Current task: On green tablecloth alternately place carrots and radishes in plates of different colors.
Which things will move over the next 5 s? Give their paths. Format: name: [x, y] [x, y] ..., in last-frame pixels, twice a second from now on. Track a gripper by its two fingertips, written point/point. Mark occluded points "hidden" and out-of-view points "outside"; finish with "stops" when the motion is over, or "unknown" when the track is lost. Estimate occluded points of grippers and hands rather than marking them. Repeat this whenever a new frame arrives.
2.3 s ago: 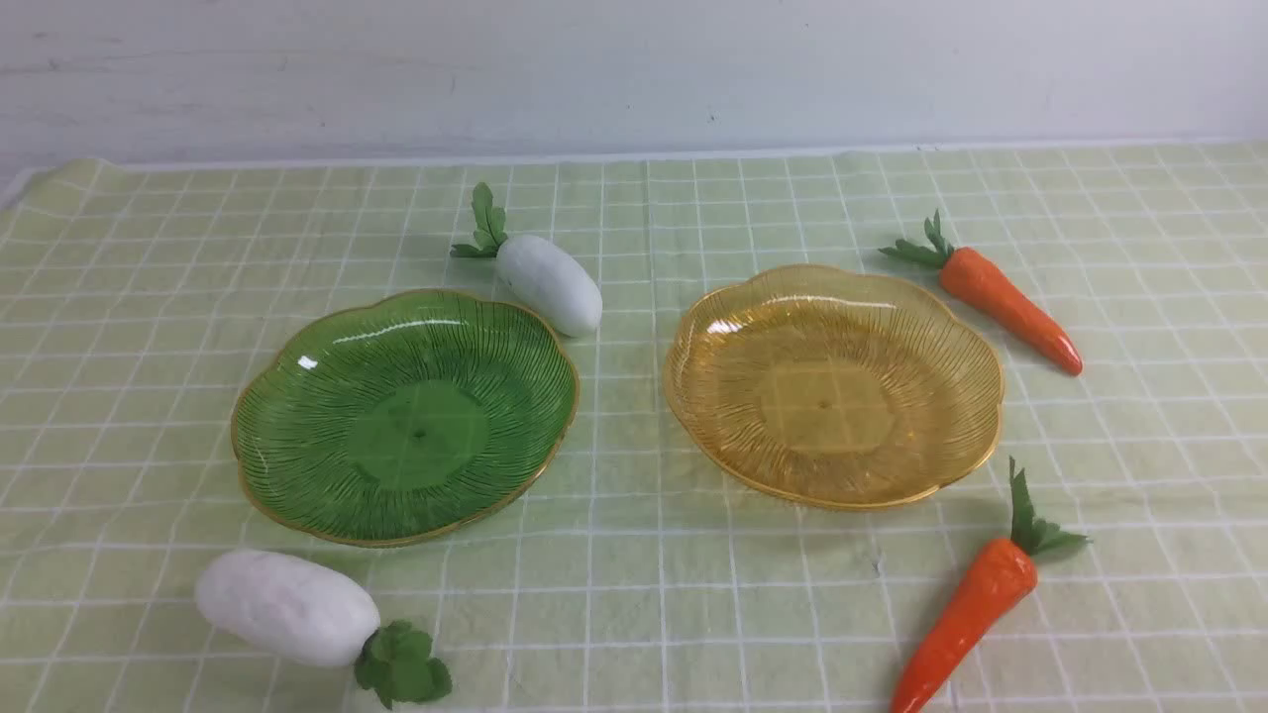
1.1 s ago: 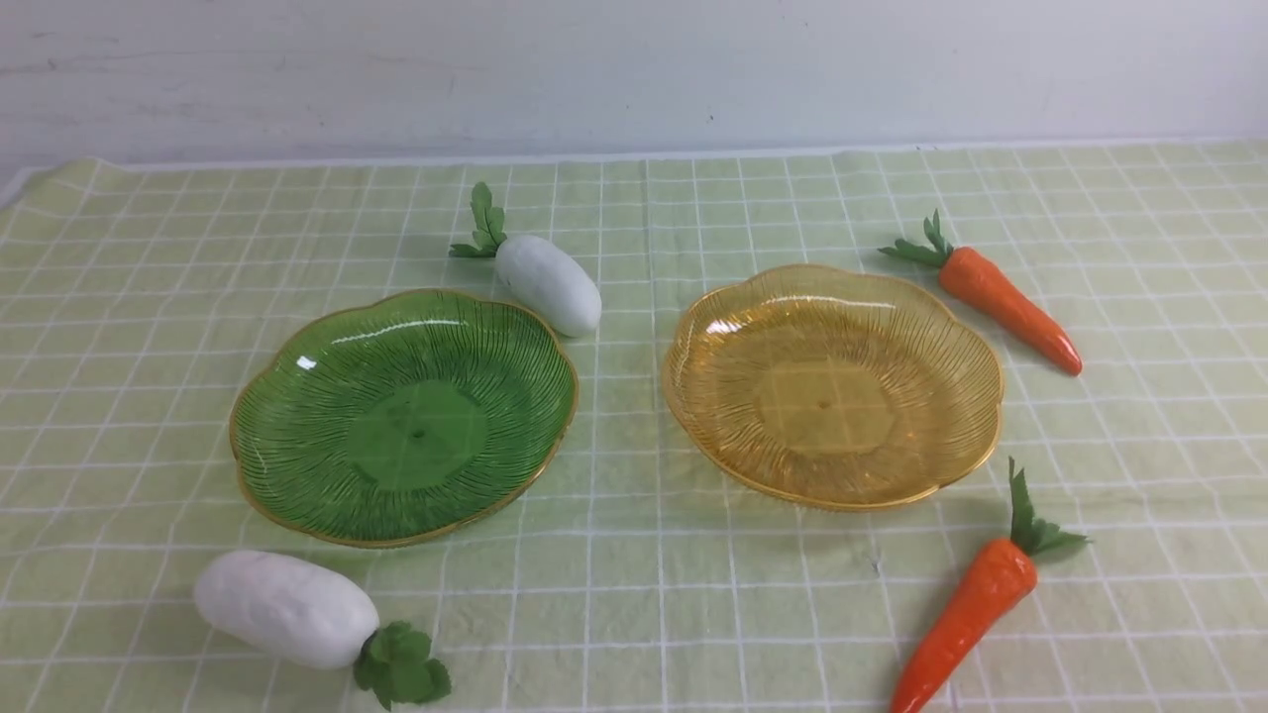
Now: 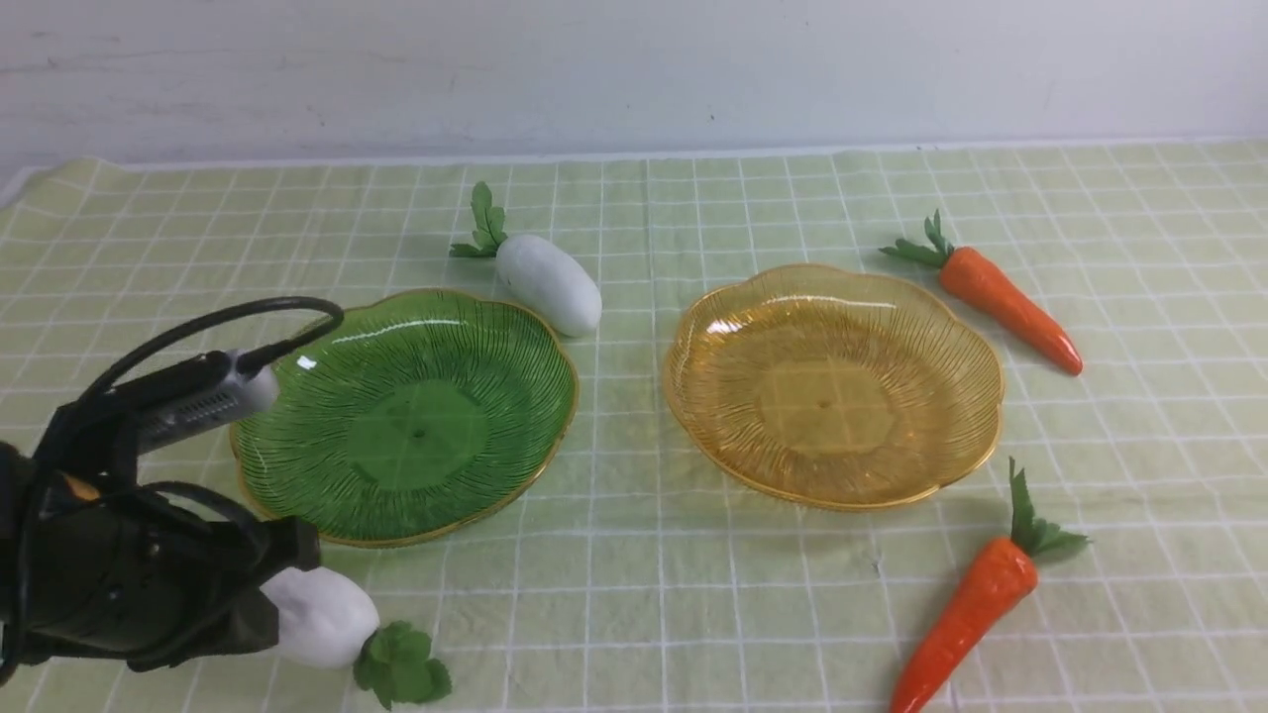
white radish: [313, 622] [318, 620] [315, 616] [289, 620] [180, 600] [291, 511] [402, 422] [420, 403] stops
orange carrot: [983, 598] [983, 598] [983, 598] [983, 598] [983, 598] [982, 599] [981, 600] [1001, 481] [966, 353] [904, 353] [878, 384]
robot's left gripper: [267, 631]/[268, 631] [248, 598]/[339, 553] [254, 633]/[358, 578] [264, 651]/[344, 613] [141, 670]/[243, 648] [338, 289]/[410, 288] [381, 369]/[467, 357] [456, 207]/[463, 206] [454, 144]/[471, 137] [479, 250]/[535, 220] [519, 271]/[572, 244]
robot's right gripper: outside [1246, 502]/[1246, 502] [1239, 498]/[1240, 498] [1239, 497]/[1239, 497] [1220, 490]/[1220, 490] [1091, 521]/[1099, 523] [962, 566]/[1043, 597] [965, 580]/[1012, 591] [953, 238]/[997, 244] [890, 339]/[944, 346] [878, 343]/[956, 352]

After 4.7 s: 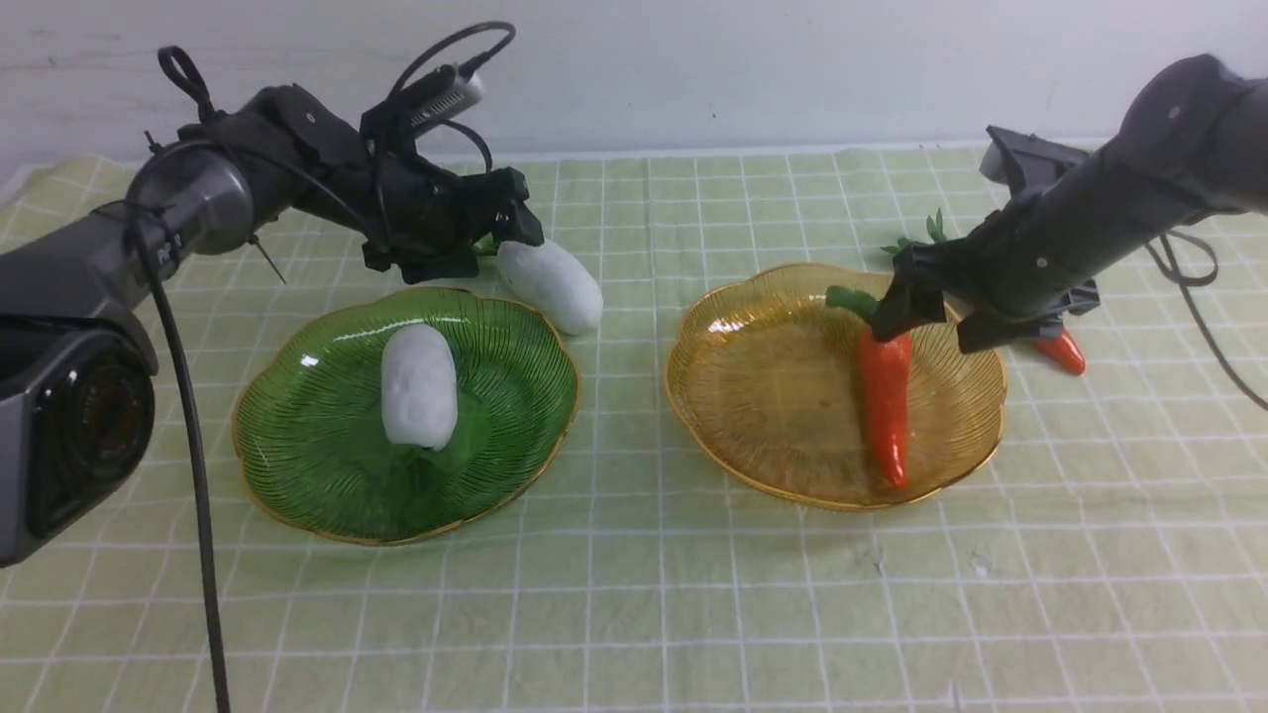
white radish: [535, 271] [553, 267] [565, 261] [409, 243] [286, 250] [292, 364] [334, 427] [343, 442] stops
orange carrot: [993, 295] [993, 295] [993, 295] [993, 295] [995, 294] [1004, 290] [1005, 216] [837, 325] [810, 390] stops
robot's left gripper: [490, 263]/[545, 238] [530, 268]/[584, 242] [547, 261]/[591, 245] [436, 126]/[489, 123] [246, 260]/[314, 256] [257, 367]/[324, 359] [264, 400]/[340, 391] [281, 249]/[293, 247] [148, 199]/[148, 199] [10, 395]/[10, 395] [29, 398]/[29, 398]
robot's right gripper: [879, 333]/[954, 343] [880, 345]/[955, 352] [883, 350]/[953, 357] [994, 280]/[1062, 277] [1047, 272]/[1116, 265] [1019, 329]/[1074, 324] [1038, 271]/[1067, 273] [833, 370]/[862, 370] [837, 322]/[902, 312] outside outside

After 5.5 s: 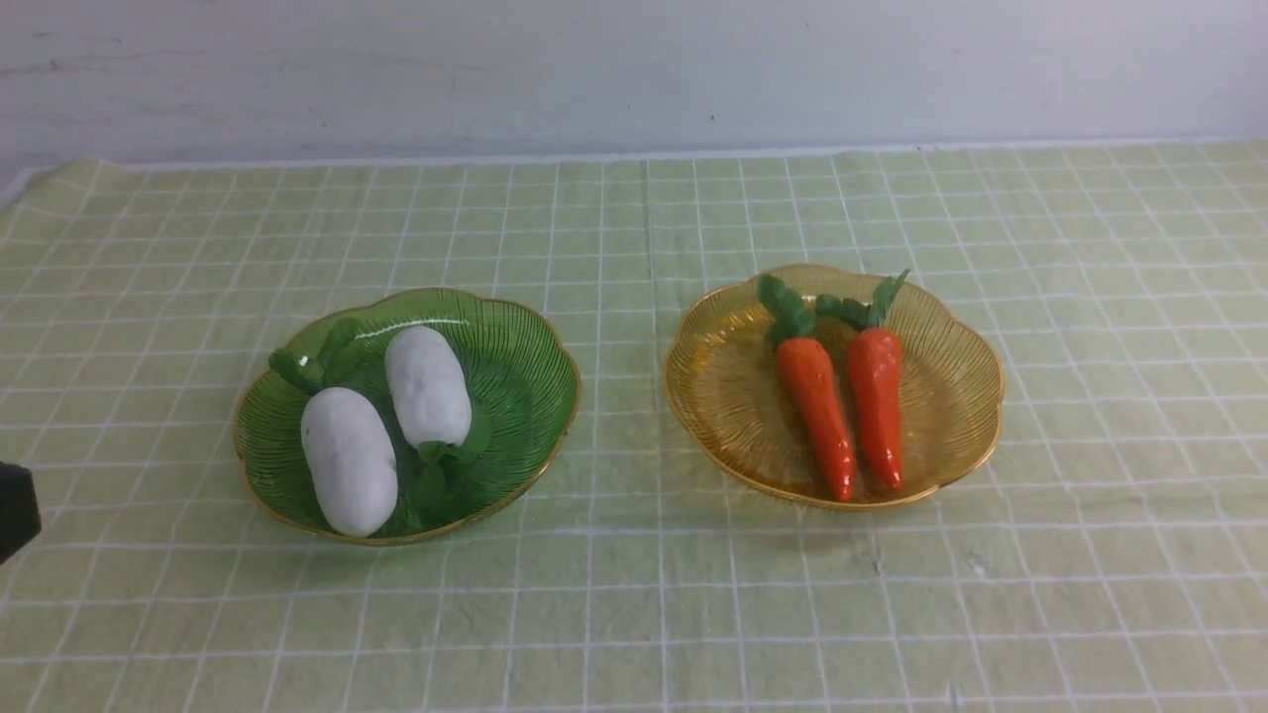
robot's left gripper: [19, 483]/[19, 483] [9, 509]/[9, 509] outside [71, 705]/[71, 705] outside stops

